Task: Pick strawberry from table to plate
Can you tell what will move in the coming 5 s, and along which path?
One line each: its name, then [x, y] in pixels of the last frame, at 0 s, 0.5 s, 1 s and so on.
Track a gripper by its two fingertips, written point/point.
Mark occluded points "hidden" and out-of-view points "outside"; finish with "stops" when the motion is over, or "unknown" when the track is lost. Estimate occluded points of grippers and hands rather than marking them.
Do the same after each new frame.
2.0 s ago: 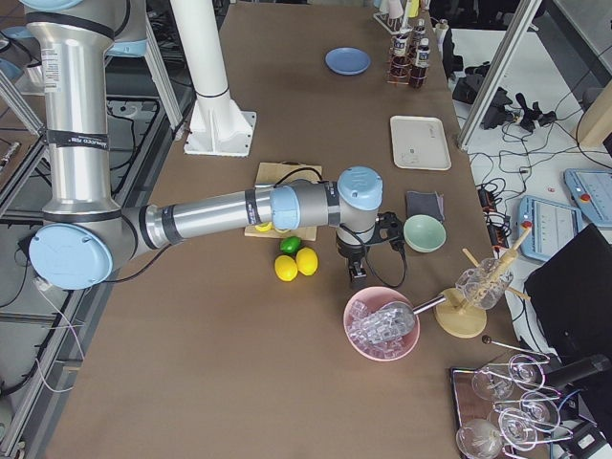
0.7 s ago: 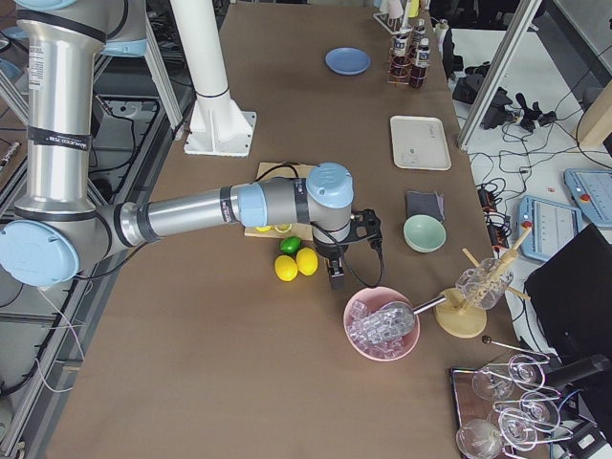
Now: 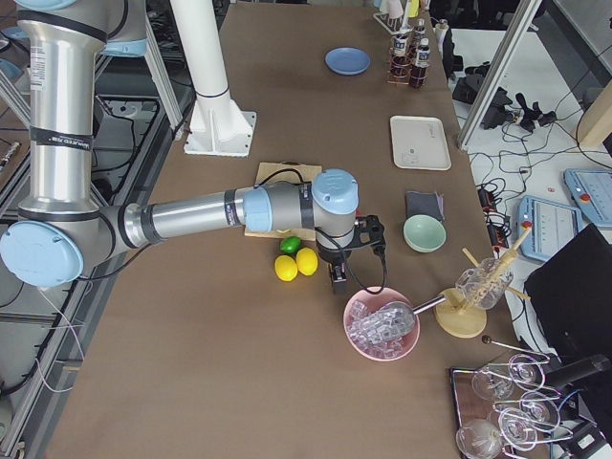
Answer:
robot's left gripper: outside outside outside outside outside/[336, 2] [343, 22]/[341, 30] [350, 38]/[348, 45] [349, 45]/[347, 51] [348, 49]/[347, 53] stops
robot's right gripper: [332, 260]/[339, 292] [335, 266]/[341, 298] [335, 265]/[341, 297] [335, 265]/[340, 298] [334, 264]/[339, 296] [333, 263]/[339, 295] [332, 264]/[338, 296] [332, 262]/[338, 294] [338, 249]/[345, 279] [345, 232]/[351, 261] [347, 226]/[355, 254]

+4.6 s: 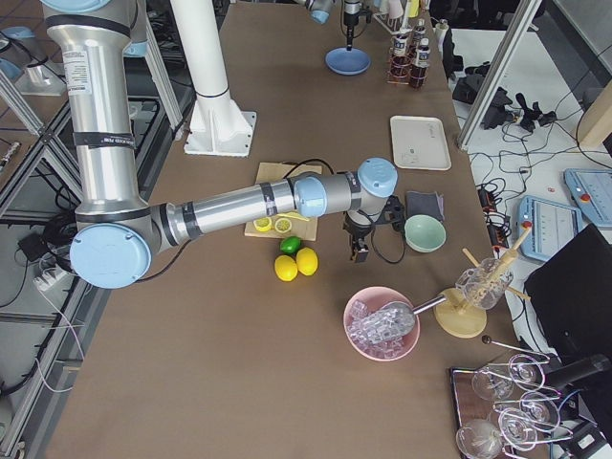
blue plate: [347, 60] [347, 62] [348, 63] [349, 69] [352, 84] [354, 99] [350, 109] [344, 118] [339, 126] [338, 131] [338, 131]
red strawberry: hidden hidden hidden hidden hidden [354, 213] [354, 213] [354, 213] [354, 213] [354, 211] [356, 173]
robot's left gripper: [347, 51]/[347, 53] [347, 52]/[346, 54] [346, 53]/[346, 54] [348, 53]/[348, 53] [352, 60]/[352, 60] [347, 85]/[347, 85] [339, 102]/[339, 102] [333, 110]/[333, 110] [332, 112]/[332, 112] [329, 108]/[332, 112] [331, 94]/[335, 100]
robot's right gripper: [346, 230]/[352, 259] [347, 226]/[355, 253] [346, 224]/[354, 251] [352, 217]/[358, 244] [364, 207]/[369, 232] [363, 198]/[367, 220] [355, 198]/[359, 219] [352, 204]/[356, 222] [353, 206]/[357, 220] [355, 208]/[357, 215] [363, 177]/[364, 184]

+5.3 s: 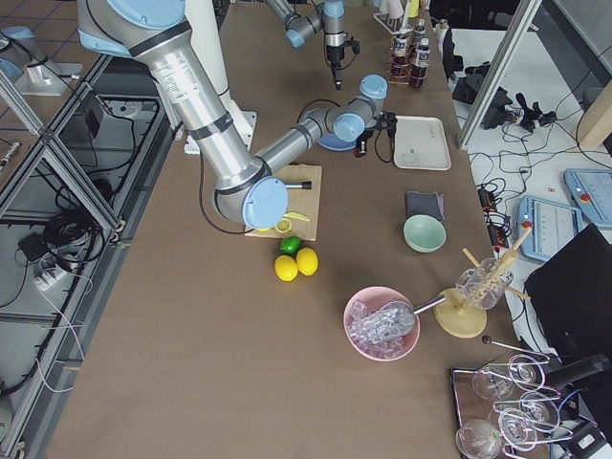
red strawberry: [357, 152] [346, 142] [336, 132] hidden hidden hidden hidden [335, 132] stops
robot's left gripper: [334, 85]/[336, 92] [343, 64]/[343, 71] [345, 53]/[344, 59] [345, 52]/[345, 58] [345, 51]/[345, 58] [349, 44]/[349, 51] [357, 19]/[355, 26] [358, 4]/[355, 12] [356, 2]/[353, 11] [352, 1]/[350, 10] outside/[348, 5]
robot's right gripper: [357, 150]/[357, 157] [337, 128]/[337, 134] [332, 126]/[332, 132] [335, 128]/[334, 134] [335, 131]/[335, 138] [350, 117]/[348, 134] [375, 149]/[378, 170] [386, 226]/[397, 253] [378, 283]/[391, 316] [376, 296]/[387, 332] [375, 297]/[386, 332]

